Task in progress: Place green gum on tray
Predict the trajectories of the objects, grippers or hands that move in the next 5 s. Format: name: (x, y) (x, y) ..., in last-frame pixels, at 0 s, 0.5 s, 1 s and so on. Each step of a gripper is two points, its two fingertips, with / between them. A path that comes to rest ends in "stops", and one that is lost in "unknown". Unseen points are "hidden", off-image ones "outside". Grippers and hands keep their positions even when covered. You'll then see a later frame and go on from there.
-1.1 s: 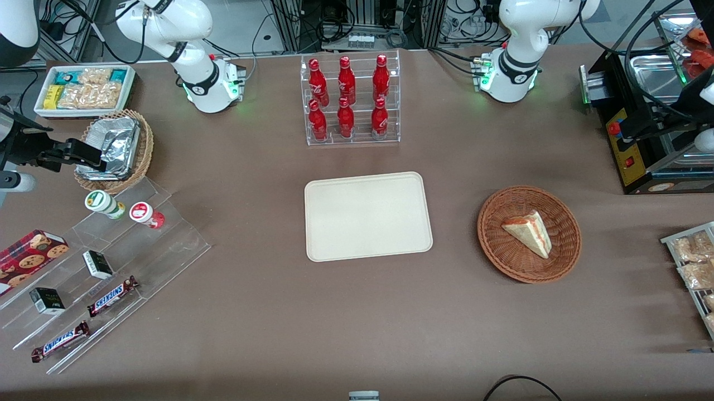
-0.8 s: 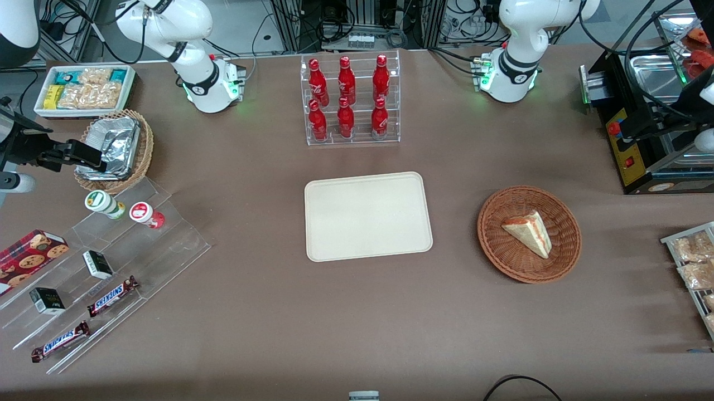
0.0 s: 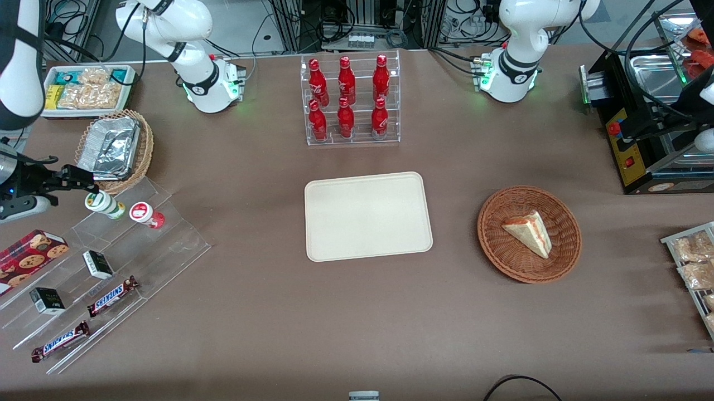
green-lidded white gum bottle: (104, 204) (104, 204) (104, 204) (104, 204) (104, 204) (103, 201) (102, 196) (111, 191) (176, 188) (268, 192) hidden
gripper: (60, 201)/(97, 191) (65, 207)/(99, 189) (75, 208)/(107, 190) (82, 210)/(115, 194) (83, 210)/(115, 194) (88, 209)/(114, 196) (91, 208)/(111, 198) (93, 196)/(114, 184) (159, 188)/(182, 180) (257, 191)/(279, 187) (326, 211)/(346, 211)

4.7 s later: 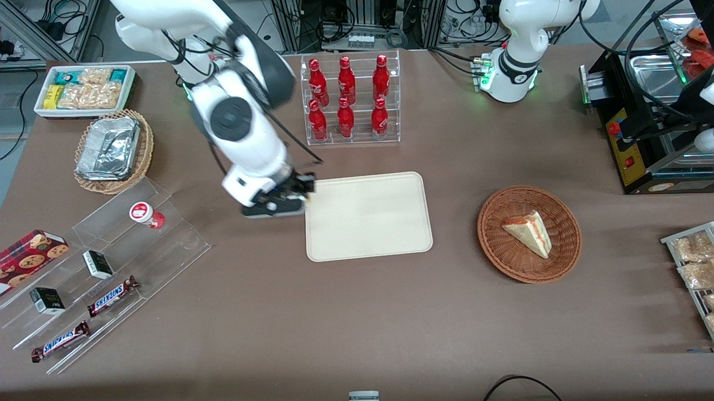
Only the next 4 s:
green-lidded white gum bottle: (299, 195) hidden hidden hidden hidden hidden (368, 209) stops
gripper: (286, 198)/(308, 196) (338, 212)/(358, 212) (355, 212)/(373, 214) (359, 209)/(377, 211) (349, 215)/(379, 218) (307, 212)/(342, 215) (225, 192)/(263, 193) (118, 182)/(159, 181) (60, 183)/(102, 182)

